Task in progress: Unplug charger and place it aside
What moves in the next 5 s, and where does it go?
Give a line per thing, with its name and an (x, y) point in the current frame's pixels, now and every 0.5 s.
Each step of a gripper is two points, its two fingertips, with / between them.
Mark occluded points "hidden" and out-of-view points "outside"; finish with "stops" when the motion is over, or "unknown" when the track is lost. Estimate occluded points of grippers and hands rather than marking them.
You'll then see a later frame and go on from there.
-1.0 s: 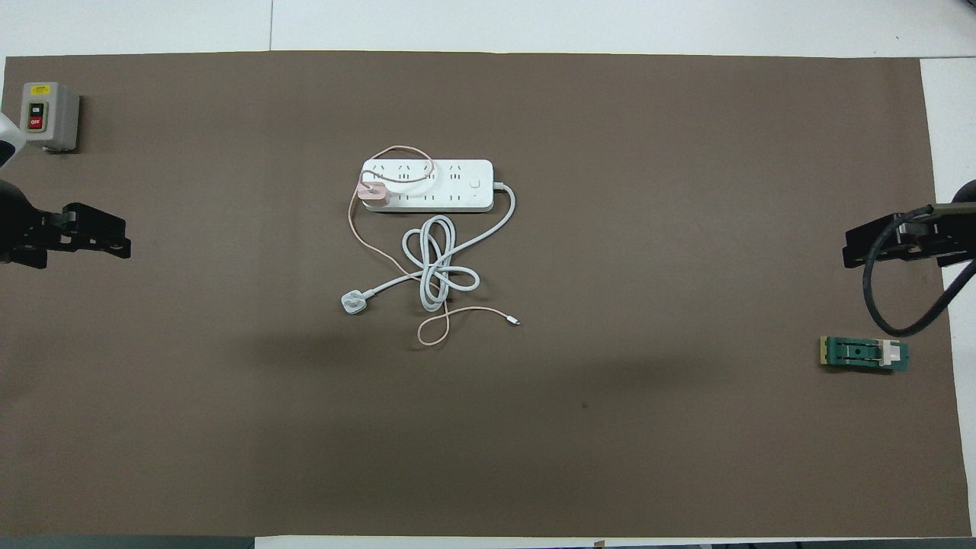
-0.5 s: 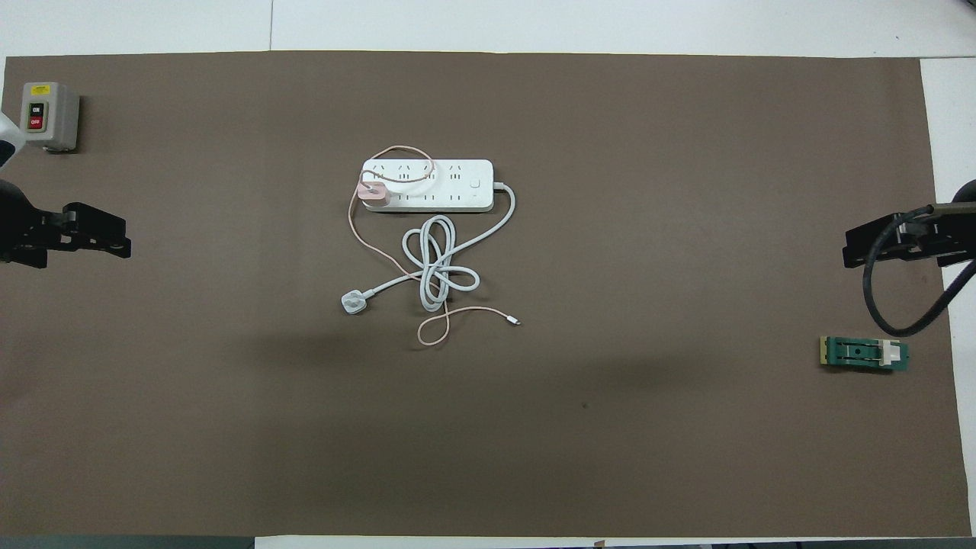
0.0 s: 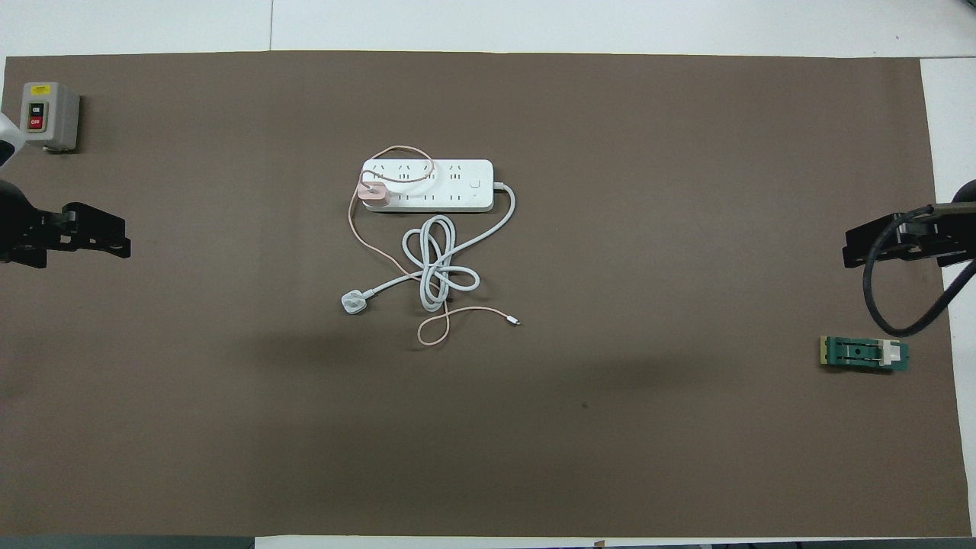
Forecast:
pink charger: (372, 192) (372, 192) (372, 192) (372, 192) (372, 192) (372, 192) (372, 192) (371, 192) (365, 190) (311, 182) (179, 188)
robot's left gripper: (125, 237)/(46, 257) (229, 181)/(187, 240) (319, 138)/(313, 195) (357, 136)/(356, 191) (371, 161)/(368, 213) (373, 173)/(371, 216) (374, 188)/(373, 204) (374, 187)/(373, 204) (374, 188)/(373, 204) (319, 173)/(316, 190) (160, 190)/(150, 208)
robot's right gripper: (937, 256)/(851, 257) (932, 256)/(846, 256) (746, 263)/(682, 227) (572, 241)/(549, 181) (484, 222)/(479, 170) (466, 214)/(462, 165) (464, 204)/(458, 154) (460, 211)/(453, 161) stops

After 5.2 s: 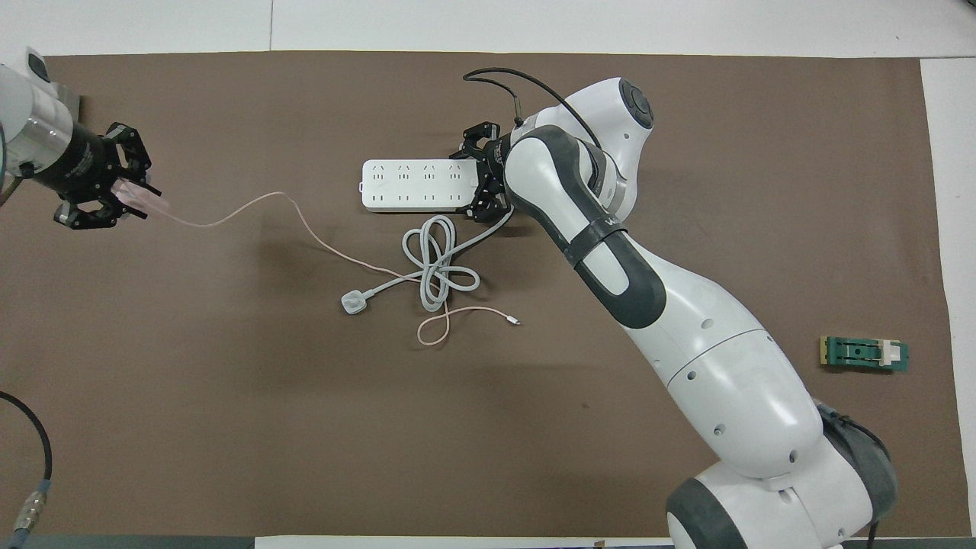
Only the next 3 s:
pink charger: (136, 195) (177, 220) stops
robot's left gripper: (127, 210)/(116, 226) (110, 200)/(64, 246) (67, 215)/outside (107, 270)/(26, 285) (125, 260)/(45, 270) (113, 243)/(33, 255) (109, 237)/(28, 248)
robot's right gripper: (462, 208)/(456, 158) (531, 186)/(517, 128) (706, 202)/(654, 152) (861, 184)/(784, 185) (951, 246)/(867, 252) (931, 248)/(847, 253) (935, 243)/(848, 243)

